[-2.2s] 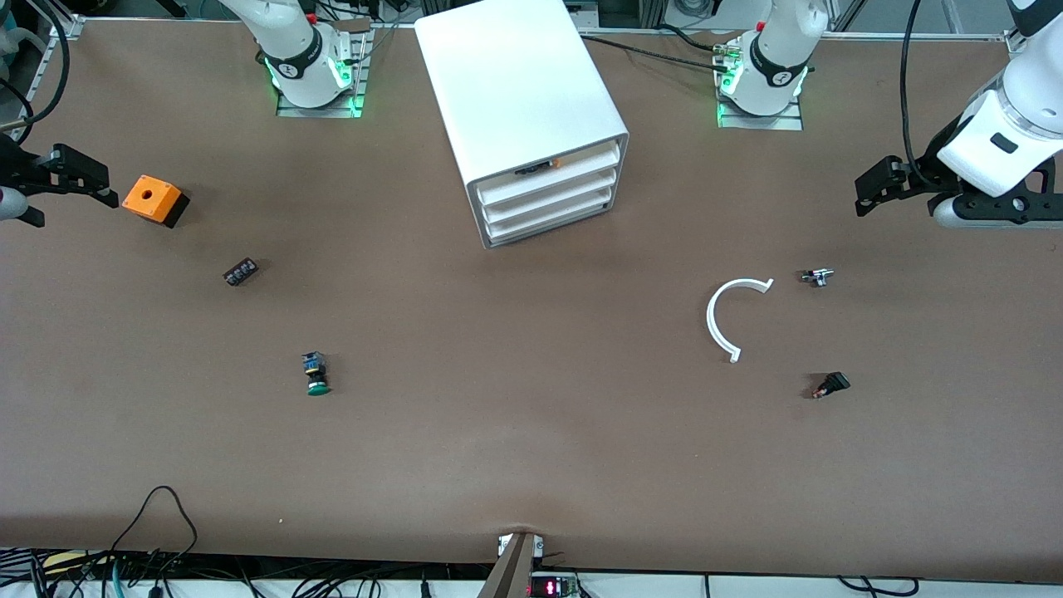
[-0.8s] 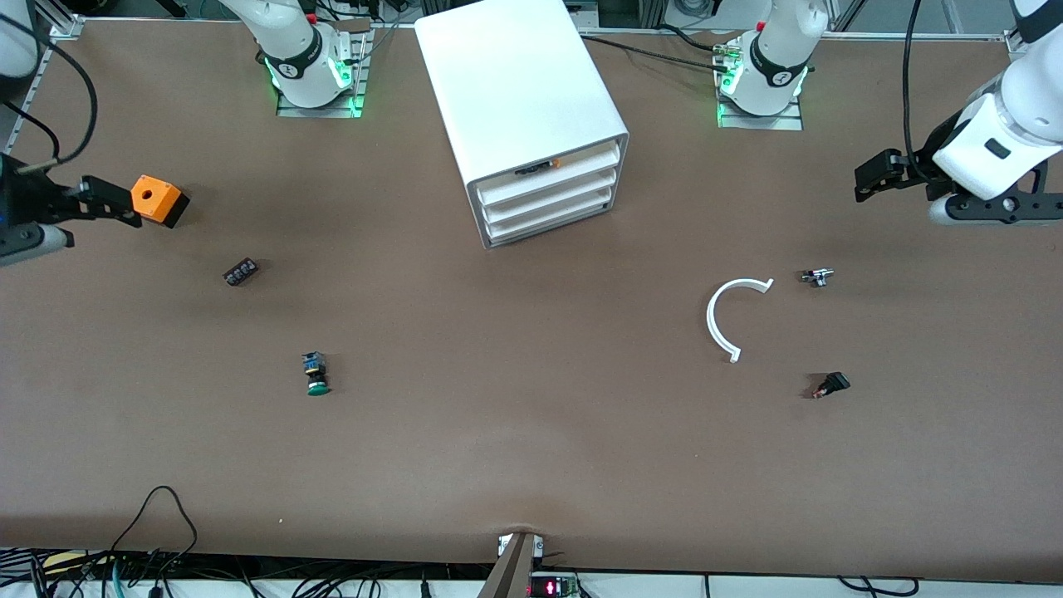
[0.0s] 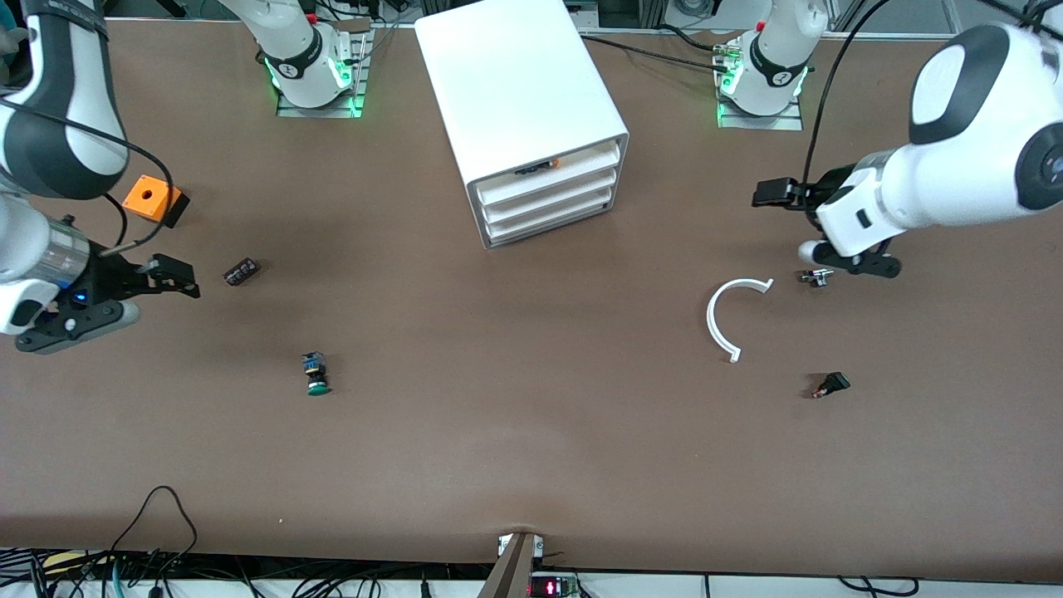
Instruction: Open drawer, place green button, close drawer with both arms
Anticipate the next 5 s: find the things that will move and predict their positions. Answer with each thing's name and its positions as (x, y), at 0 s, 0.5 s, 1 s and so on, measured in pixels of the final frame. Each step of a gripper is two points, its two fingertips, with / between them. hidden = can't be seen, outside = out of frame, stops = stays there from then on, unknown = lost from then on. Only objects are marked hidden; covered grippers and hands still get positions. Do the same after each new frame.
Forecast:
robot's left gripper: (755, 200)/(805, 211) (712, 195)/(748, 219) (680, 202)/(706, 229) (671, 213)/(686, 242) (671, 237)/(674, 263) (631, 234)/(633, 261) (593, 214)/(594, 241) (592, 209)/(594, 235) (584, 203)/(590, 228) (575, 201)/(580, 224) (566, 206)/(568, 217)
robot's right gripper: (139, 313)/(194, 293) (189, 340)/(242, 318) (224, 351)/(270, 332) (258, 367)/(302, 348) (283, 376)/(325, 357) (289, 374)/(329, 359) (283, 374)/(323, 360) (277, 374)/(317, 359) (281, 374)/(320, 358) (289, 372)/(317, 361) (295, 370)/(315, 363)

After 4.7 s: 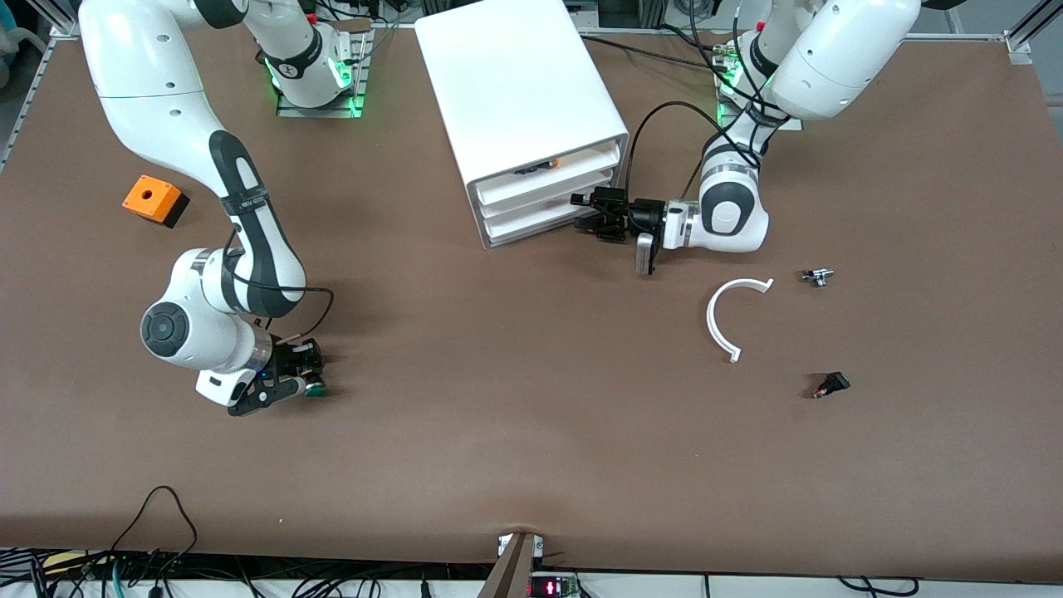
green push button: (312, 375) (310, 377) (308, 379) (303, 384) (303, 383) (306, 384) (310, 386) (318, 387) (332, 385) (345, 384) (392, 367)
white drawer: (540, 178) (540, 178) (540, 178) (540, 178) (541, 182) (546, 199) (553, 220) (557, 234) stops
robot's left gripper: (571, 201)/(574, 224) (565, 206)/(567, 214) (562, 203)/(563, 209) (563, 205)/(563, 208) (563, 207)/(563, 209) (570, 233)/(571, 235) (582, 258)/(582, 261) (585, 268)/(586, 272) (593, 270)/(597, 291) (600, 275)/(607, 300) (633, 285)/(649, 311)
robot's right gripper: (293, 371)/(315, 362) (297, 370)/(313, 363) (299, 370)/(313, 364) (293, 377)/(307, 371) (291, 376)/(306, 368) (301, 374)/(317, 364) (300, 376)/(315, 366) (301, 380)/(318, 370) (316, 379)/(332, 368) (331, 378)/(347, 366) (362, 371)/(376, 356)

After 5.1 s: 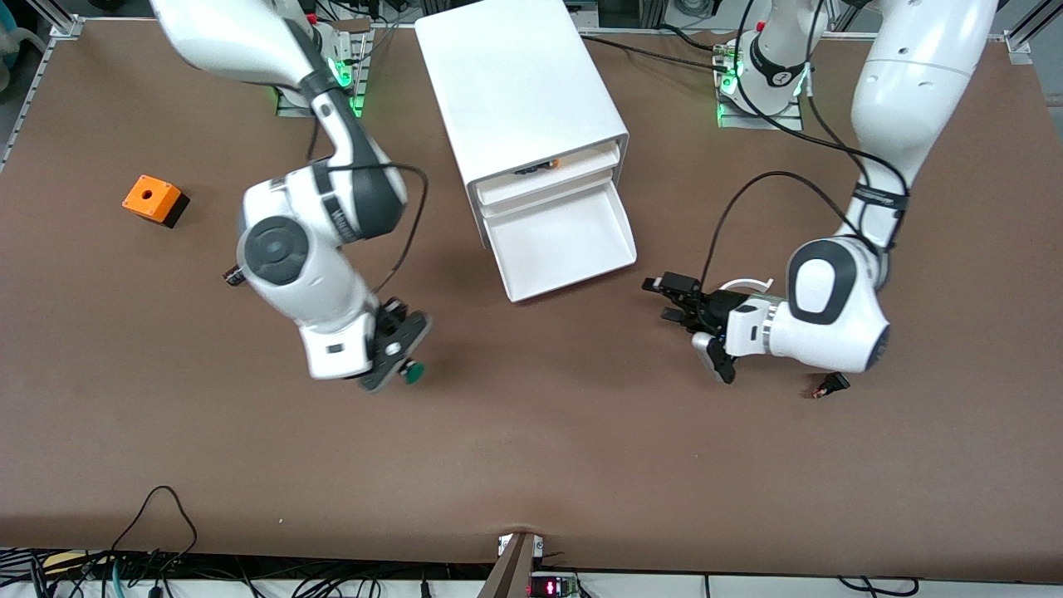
green push button: (405, 362) (488, 312) (531, 273) (557, 241) (560, 240) (559, 247) stops
robot's left gripper: (646, 285)/(663, 312) (718, 287)/(750, 317) (801, 293)/(855, 318) (861, 305)/(933, 319) (882, 329)/(951, 337) (867, 295)/(933, 299) (865, 266)/(931, 269) (867, 251)/(935, 254) (870, 244)/(938, 247) (865, 233)/(933, 237) (866, 233)/(934, 235)
robot's right gripper: (383, 363)/(396, 348) (462, 322)/(469, 305) (499, 287)/(502, 270) (540, 251)/(540, 235) (536, 255)/(535, 240) (538, 263)/(537, 248) (545, 264)/(543, 249) (548, 261)/(545, 246) (551, 265)/(546, 246) (556, 275)/(548, 234) (563, 275)/(555, 231)

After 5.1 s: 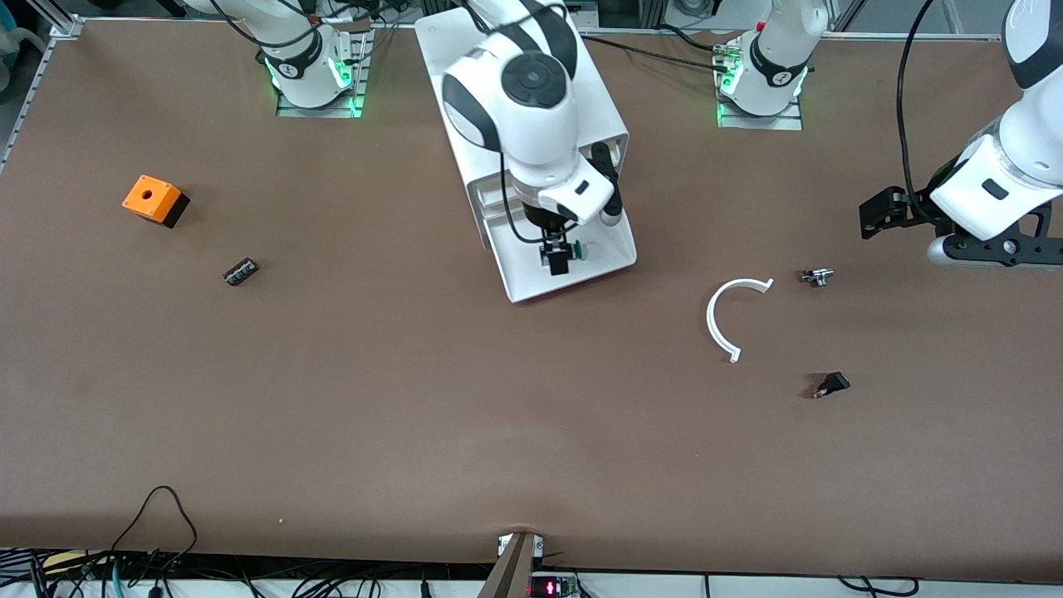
green push button: (561, 252) (561, 252) (561, 252) (561, 252) (561, 252) (561, 252) (561, 252) (553, 231) hidden hidden hidden
white drawer: (560, 239) (560, 239) (560, 239) (560, 239) (560, 239) (560, 239) (560, 239) (553, 216) (543, 188) (540, 178) (540, 178)
robot's left gripper: (866, 232)/(934, 235) (864, 231)/(932, 234) (856, 233)/(923, 232) (756, 302)/(810, 287) (650, 320)/(697, 303) (582, 309)/(624, 293) (563, 295)/(605, 282) (552, 273)/(593, 260) (533, 242)/(573, 228) (529, 230)/(568, 215) (535, 231)/(575, 215)
robot's right gripper: (559, 272)/(551, 226) (476, 279)/(485, 224) (374, 274)/(416, 219) (214, 302)/(281, 268) (151, 289)/(219, 276) (80, 270)/(148, 267) (46, 246)/(113, 241) (44, 253)/(112, 239) (43, 247)/(111, 232) stops

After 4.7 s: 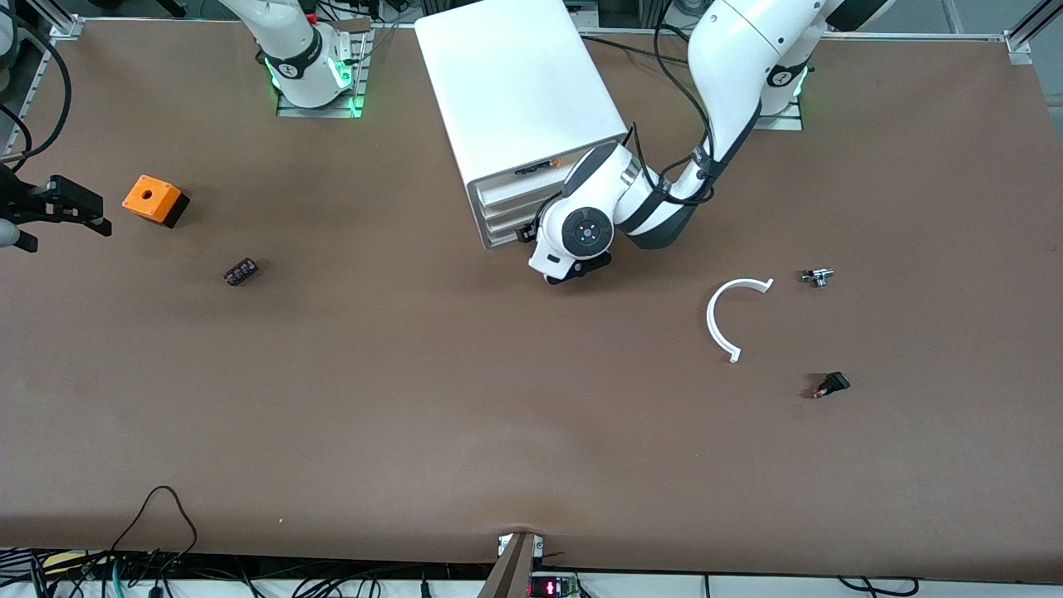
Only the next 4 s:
robot's left gripper: (529, 227)/(568, 212) (557, 244)/(598, 230) (635, 274)/(682, 268) (721, 289)/(776, 292) (812, 275)/(877, 283) (861, 213)/(932, 217) (870, 213)/(937, 217) (864, 219)/(931, 223) (860, 218)/(927, 223)

